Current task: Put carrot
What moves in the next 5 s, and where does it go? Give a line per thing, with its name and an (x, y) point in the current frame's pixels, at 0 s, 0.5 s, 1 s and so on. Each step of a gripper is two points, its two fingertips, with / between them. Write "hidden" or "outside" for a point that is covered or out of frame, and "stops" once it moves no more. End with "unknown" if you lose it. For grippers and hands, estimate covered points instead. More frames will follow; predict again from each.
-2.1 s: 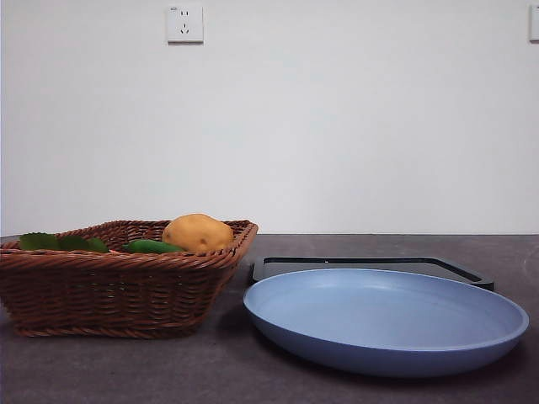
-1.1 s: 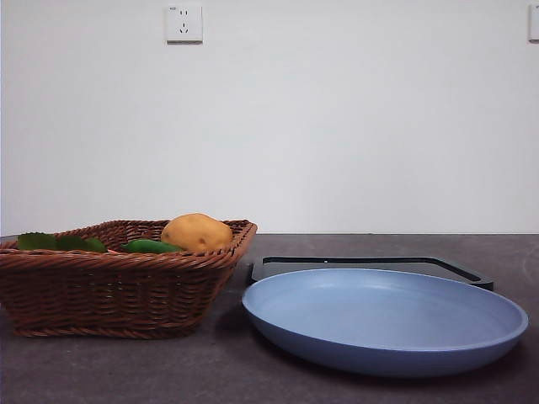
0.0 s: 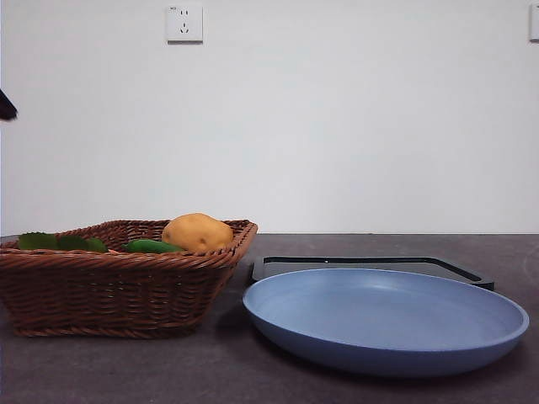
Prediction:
blue plate: (386, 322) (386, 322) (386, 319) (402, 264) (405, 243) (403, 241) (401, 239) (400, 237) (401, 240) (409, 258) (376, 230)
carrot with green leaves: (93, 257) (93, 257) (93, 257) (93, 257) (95, 257) (98, 256) (133, 206) (277, 59) (357, 212) (389, 239) (366, 220)
left gripper: (15, 115)/(0, 133) (66, 119)/(45, 139) (76, 111)/(43, 141) (107, 139)/(52, 172) (137, 228)/(76, 235) (138, 264)/(85, 264) (171, 213)/(144, 208) (326, 50)/(295, 46) (397, 208)/(365, 199) (366, 173)/(323, 179) (217, 9)/(190, 0)
right gripper: outside (519, 257)/(537, 262) (491, 314)/(514, 322) (516, 266)/(529, 276) (516, 244)/(529, 254) (513, 241)/(526, 251) (512, 239)/(524, 250) (510, 238)/(523, 248) (512, 240)/(524, 250) (519, 253)/(531, 262) (457, 221)/(466, 223)

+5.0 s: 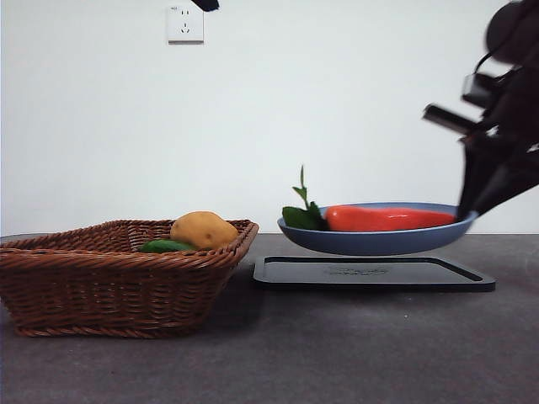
blue plate: (376, 229) (355, 263) stops
carrot with green leaves: (366, 219) (349, 251) stops
left gripper: (216, 8)/(190, 0) (220, 13)/(192, 0) outside outside (83, 10)/(52, 0) (37, 37)/(0, 31) (26, 38)/(0, 35) (26, 37)/(0, 35) outside outside outside
right gripper: (459, 220)/(467, 221) (424, 255)/(439, 258) (430, 182)/(460, 191) (430, 49)/(470, 30) (471, 34)/(500, 23) (501, 68)/(527, 63) (502, 73)/(527, 67) stops

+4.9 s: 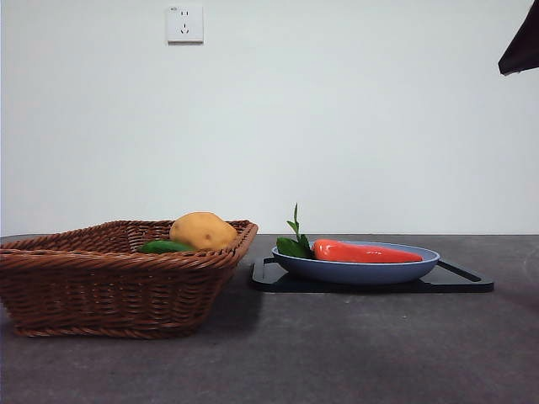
right gripper: (502, 73)/(527, 67) (502, 73)/(527, 67) (504, 71)/(529, 65) (516, 61)/(537, 56) outside outside outside outside outside outside outside

